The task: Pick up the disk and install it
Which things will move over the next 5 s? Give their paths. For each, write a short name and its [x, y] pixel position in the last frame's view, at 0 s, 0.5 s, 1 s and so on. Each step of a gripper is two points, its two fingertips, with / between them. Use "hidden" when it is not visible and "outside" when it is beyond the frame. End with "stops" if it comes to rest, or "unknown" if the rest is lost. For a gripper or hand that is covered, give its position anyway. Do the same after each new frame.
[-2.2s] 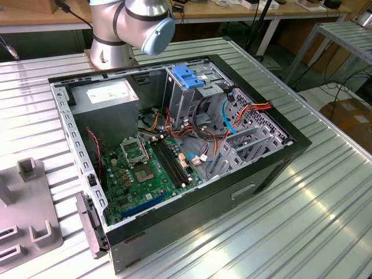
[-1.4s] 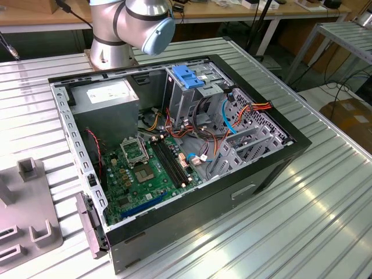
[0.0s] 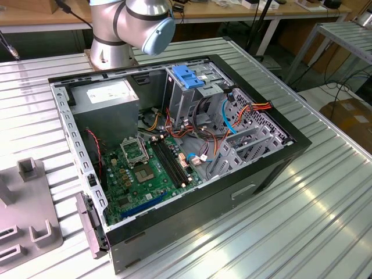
hard disk in blue caddy: hidden hidden hidden hidden [2, 79] [2, 77] [3, 74] [4, 72] [4, 69] [5, 66] [6, 63]

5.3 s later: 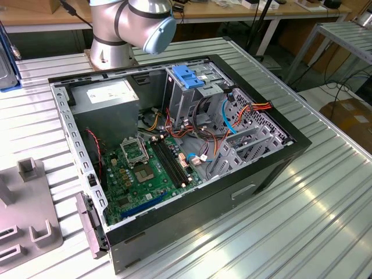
hard disk in blue caddy: [6, 61] [7, 59] [8, 56] [10, 52] [11, 51] [11, 50] [12, 49] [13, 47] [15, 46] [17, 44] [19, 42]

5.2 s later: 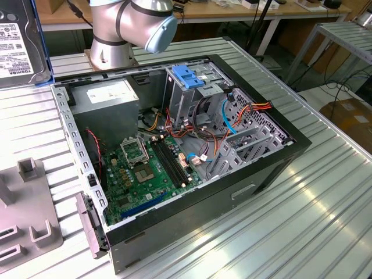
hard disk in blue caddy: [20, 42] [23, 40] [27, 38] [30, 37] [34, 35] [39, 34] [46, 33] [57, 31] [67, 30] [75, 30] [84, 29]
gripper: outside outside outside outside [2, 10]/[5, 20] [11, 10]/[14, 20] [22, 10]/[26, 19] [36, 9]/[41, 18] [46, 8]/[51, 17] [57, 8]/[62, 17] [66, 7]/[71, 16]

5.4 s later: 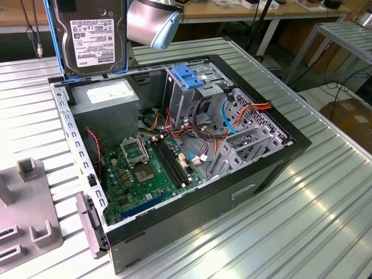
hard disk in blue caddy: [90, 28] [91, 28] [92, 28] [93, 28] [96, 32] [100, 35] [107, 39] [113, 43] [120, 47] [127, 51] [133, 55]
gripper: [69, 7]/[75, 16] [71, 7]/[77, 16] [72, 7]/[77, 16] [72, 7]/[78, 16] [74, 10]/[80, 19] [78, 14]/[84, 24] [86, 18]/[92, 27] [95, 20]/[102, 30] [102, 23]/[109, 33] [109, 32]/[116, 42] [113, 35]/[121, 45]

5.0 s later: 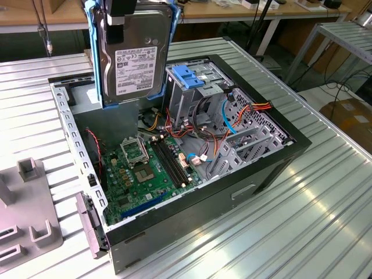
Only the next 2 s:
hard disk in blue caddy: [133, 55] [136, 56] [141, 58] [148, 58] [158, 59]
gripper: [113, 35]/[121, 45] [116, 37]/[123, 47] [122, 38]/[130, 48] [133, 37]/[141, 47] [140, 38]/[149, 48]

